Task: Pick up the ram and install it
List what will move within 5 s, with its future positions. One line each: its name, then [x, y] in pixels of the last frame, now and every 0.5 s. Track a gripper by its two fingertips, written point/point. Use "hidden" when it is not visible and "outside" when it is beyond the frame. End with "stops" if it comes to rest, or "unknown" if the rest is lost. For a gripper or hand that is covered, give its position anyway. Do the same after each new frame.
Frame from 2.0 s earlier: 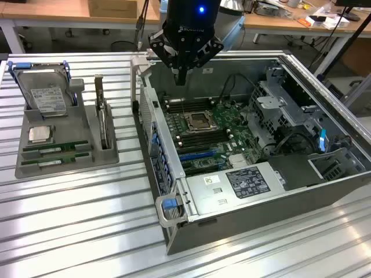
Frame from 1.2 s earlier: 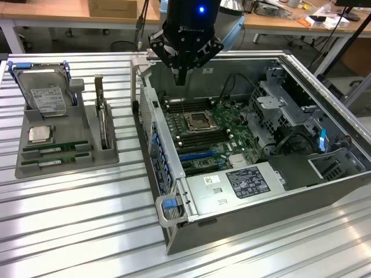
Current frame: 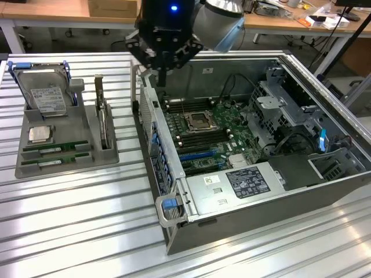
gripper: [157, 84]/[157, 84] [140, 85]/[140, 85] [117, 88]/[117, 88] [95, 90]/[94, 90] [78, 92]/[77, 92] [62, 94]/[61, 94] [53, 95]/[52, 95] [53, 95]/[52, 95] [53, 95]/[52, 95] [53, 98]/[53, 98] [56, 107]/[55, 107]

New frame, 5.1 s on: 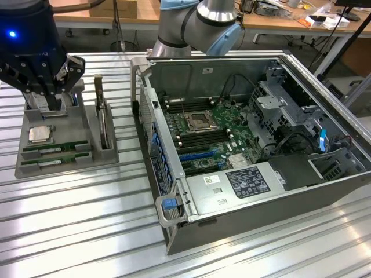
gripper: [56, 108]/[56, 108] [56, 112]/[56, 112] [57, 116]/[56, 116] [59, 120]/[56, 120] [65, 121]/[51, 126] [65, 124]/[52, 131] [65, 127]/[53, 135] [65, 131]/[55, 140] [64, 133]/[56, 143] [64, 137]/[58, 147] [64, 139]/[59, 149]

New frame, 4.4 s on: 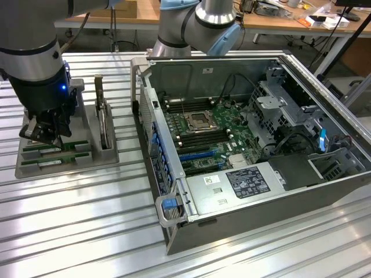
gripper: [64, 136]/[58, 146] [64, 139]/[59, 149] [64, 141]/[60, 152] [63, 146]/[62, 156] [64, 149]/[63, 159] [57, 153]/[57, 163] stops

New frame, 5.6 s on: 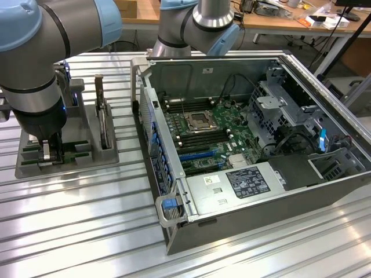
green RAM stick: [56, 160] [56, 160] [56, 160] [56, 160] [56, 160] [56, 159] [55, 159] [53, 155] [51, 151] [48, 145] [44, 134]
gripper: [57, 156]/[57, 163] [57, 156]/[57, 163] [57, 157]/[57, 163] [57, 157]/[57, 163] [57, 159]/[57, 161] [57, 159]/[57, 161] [57, 159]/[57, 161] [57, 159]/[57, 161] [53, 150]/[53, 152] [50, 143]/[50, 144] [45, 131]/[45, 133]

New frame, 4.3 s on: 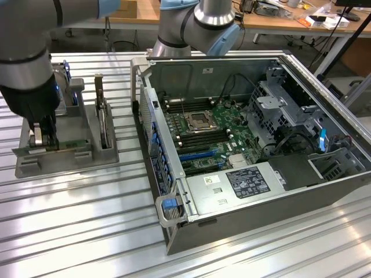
green RAM stick: [50, 149] [45, 139] [41, 128] [48, 119] [57, 111] [67, 102] [88, 98] [113, 94] [138, 91] [159, 88] [168, 88]
gripper: [52, 146]/[51, 148] [47, 137]/[47, 138] [42, 124]/[42, 126] [38, 114]/[37, 116] [42, 102]/[42, 103] [71, 98]/[71, 100] [92, 95]/[92, 96] [123, 90]/[123, 91] [145, 88]/[145, 89] [163, 87]/[163, 88] [178, 86]/[179, 87]

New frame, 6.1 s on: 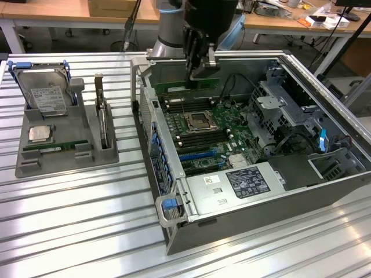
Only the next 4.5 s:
green RAM stick: [187, 87] [196, 86] [206, 85] [215, 84] [219, 84] [219, 84] [220, 84] [220, 84] [219, 85] [219, 87]
gripper: [191, 85]/[191, 86] [203, 84]/[204, 85] [217, 83]/[217, 84] [219, 82]/[219, 84] [219, 82]/[219, 83] [220, 82]/[220, 83] [220, 82]/[221, 83] [220, 82]/[221, 83] [220, 82]/[221, 83] [220, 86]/[221, 87]

